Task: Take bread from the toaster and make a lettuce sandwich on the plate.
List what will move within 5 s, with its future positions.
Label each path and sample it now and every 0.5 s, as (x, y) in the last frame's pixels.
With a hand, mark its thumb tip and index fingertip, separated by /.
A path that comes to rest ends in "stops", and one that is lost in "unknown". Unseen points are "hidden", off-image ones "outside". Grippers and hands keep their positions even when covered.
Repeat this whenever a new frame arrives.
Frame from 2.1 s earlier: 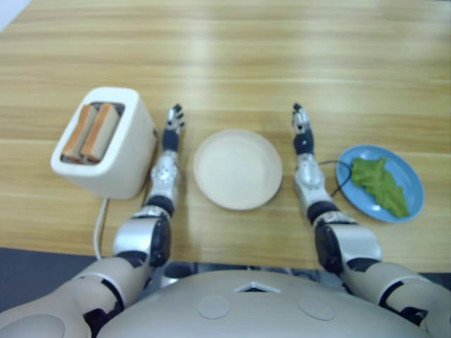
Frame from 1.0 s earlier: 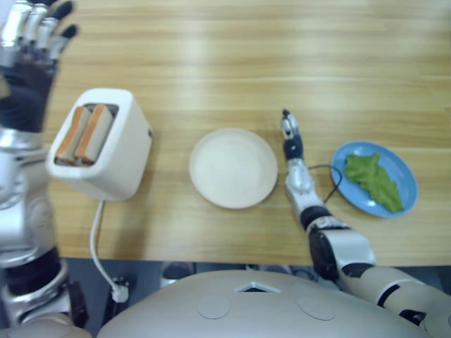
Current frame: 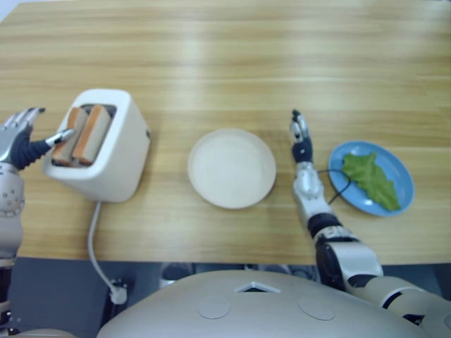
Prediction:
white bread slice: (75, 139) (78, 138) (78, 137) (77, 137) (77, 136) (81, 133) (83, 130) (82, 124) (81, 118) (40, 44) (158, 69)
white bread slice: (95, 138) (97, 137) (97, 136) (97, 135) (98, 135) (103, 133) (104, 132) (101, 132) (98, 133) stops
left robot hand: (75, 131)/(44, 109) (67, 130)/(35, 104) (76, 140)/(48, 117) (73, 145)/(45, 123) (70, 146)/(40, 121) (83, 146)/(62, 115) (86, 136)/(67, 100) (82, 124)/(68, 101) (79, 112)/(70, 102) (20, 15)/(19, 3) (134, 42)/(130, 36)
right robot hand: (295, 123)/(295, 111) (295, 125)/(296, 113) (297, 125)/(298, 112) (299, 126)/(300, 112) (300, 126)/(301, 113) (300, 127)/(301, 114) (299, 129)/(300, 117) (300, 132)/(301, 120) (302, 134)/(302, 123) stops

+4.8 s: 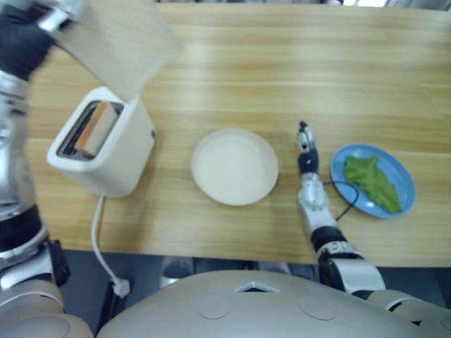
white bread slice: (117, 37) (218, 117) (225, 137) (231, 158) (235, 170) stops
green lettuce leaf: (372, 182) (371, 180) (373, 181) (375, 182) (376, 182) (377, 182) (377, 182) (376, 182) (381, 186) (342, 152) (278, 149)
blue plate: (373, 181) (373, 180) (375, 180) (377, 181) (377, 181) (377, 181) (378, 181) (381, 178) (389, 190) stops
left robot hand: (81, 6)/(78, 0) (213, 96)/(209, 90) (224, 115)/(225, 92) (236, 133)/(241, 94) (240, 149)/(246, 101) (223, 157)/(217, 124) (212, 163)/(198, 139) (210, 165)/(196, 139) stops
right robot hand: (302, 134)/(302, 122) (308, 132)/(309, 120) (310, 133)/(311, 122) (312, 134)/(313, 123) (323, 138)/(326, 119) (349, 158)/(362, 125) (361, 180)/(378, 142) (364, 187)/(376, 162) (373, 188)/(376, 171) (338, 153)/(339, 137) (275, 150)/(276, 134)

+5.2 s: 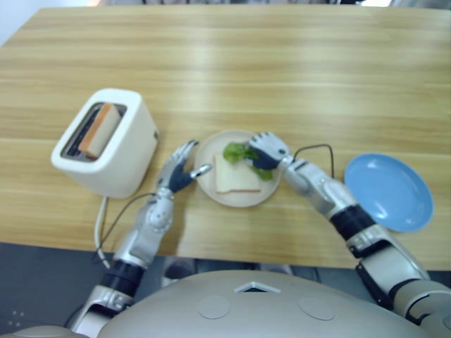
white bread slice: (101, 134) (101, 134) (101, 134) (101, 134) (101, 134) (101, 134) (101, 134) (96, 135) (94, 136) (92, 133) (78, 107)
green lettuce leaf: (249, 159) (246, 161) (236, 159) (235, 171) (240, 171) (239, 168) (239, 168) (235, 167) stops
blue plate: (388, 192) (387, 191) (387, 191) (387, 191) (387, 191) (388, 191) (388, 192) (381, 187) stops
left robot hand: (211, 167)/(198, 142) (212, 167)/(199, 143) (213, 168)/(199, 144) (214, 170)/(200, 145) (212, 170)/(200, 146) (212, 170)/(200, 146) (198, 148)/(194, 106) (65, 99)/(95, 56) (96, 137)/(71, 109) (98, 146)/(74, 124) (74, 106)/(52, 90)
right robot hand: (246, 159)/(246, 144) (242, 162)/(243, 146) (233, 161)/(233, 144) (231, 177)/(230, 158) (230, 182)/(225, 149) (239, 162)/(236, 125) (252, 150)/(256, 111) (271, 156)/(278, 122) (306, 139)/(312, 103) stops

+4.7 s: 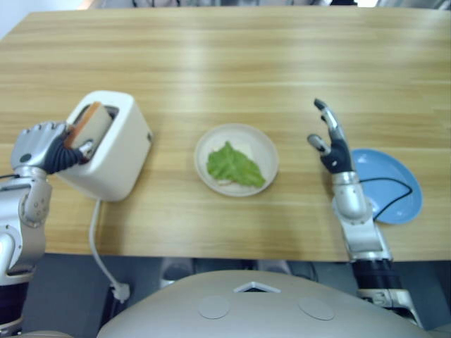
white bread slice: (233, 164) (235, 164) (235, 164) (237, 165) (237, 165) (237, 165) (237, 165) (235, 164) (232, 166) (228, 171) (230, 176)
white bread slice: (90, 132) (69, 90) (185, 63) (226, 116) (239, 123) (239, 143) (239, 151) (238, 151) (235, 157) (230, 165) (231, 170)
green lettuce leaf: (234, 167) (236, 167) (237, 168) (238, 168) (239, 168) (239, 169) (238, 169) (237, 168) (233, 171) (229, 176) (230, 181)
beige plate: (237, 160) (239, 161) (240, 161) (241, 161) (242, 161) (242, 161) (241, 161) (239, 160) (236, 161) (230, 165) (232, 171)
blue plate: (378, 186) (381, 189) (383, 189) (385, 190) (387, 192) (387, 192) (387, 192) (386, 191) stops
left robot hand: (92, 144)/(73, 127) (63, 82)/(39, 65) (163, 54)/(137, 34) (217, 104)/(199, 95) (228, 111)/(213, 108) (231, 130)/(216, 124) (232, 139)/(218, 130) (231, 139)/(217, 130) (225, 135)/(214, 124) (217, 128)/(208, 113) (197, 113)/(186, 90)
right robot hand: (309, 137)/(316, 101) (306, 139)/(314, 102) (304, 135)/(314, 101) (328, 126)/(340, 93) (325, 127)/(338, 94) (322, 129)/(335, 96) (282, 156)/(287, 116) (244, 182)/(239, 140) (235, 196)/(227, 156) (235, 210)/(225, 170) (238, 216)/(226, 174)

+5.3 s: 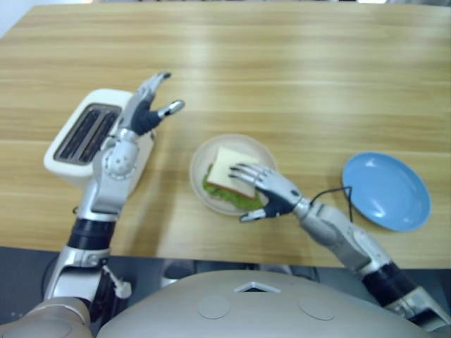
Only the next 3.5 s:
white bread slice: (232, 179) (232, 179) (233, 179) (233, 179) (229, 160) (227, 138) (230, 129) (233, 120)
white bread slice: (233, 173) (234, 173) (235, 173) (235, 173) (230, 154) (227, 132) (230, 123) (233, 114)
green lettuce leaf: (232, 184) (232, 185) (233, 185) (233, 185) (230, 166) (228, 143) (230, 134) (232, 125)
beige plate: (234, 175) (235, 175) (235, 175) (235, 175) (230, 157) (227, 136) (230, 127) (233, 118)
left robot hand: (183, 104)/(170, 75) (179, 131)/(182, 106) (186, 181)/(188, 166) (192, 215)/(197, 201) (204, 206)/(210, 194) (203, 172)/(210, 162) (177, 139)/(190, 130) (152, 106)/(170, 99)
right robot hand: (240, 219)/(228, 175) (277, 205)/(263, 152) (278, 217)/(270, 191) (272, 233)/(265, 217) (263, 211)/(257, 198) (267, 171)/(260, 160) (297, 145)/(283, 134) (328, 119)/(307, 109)

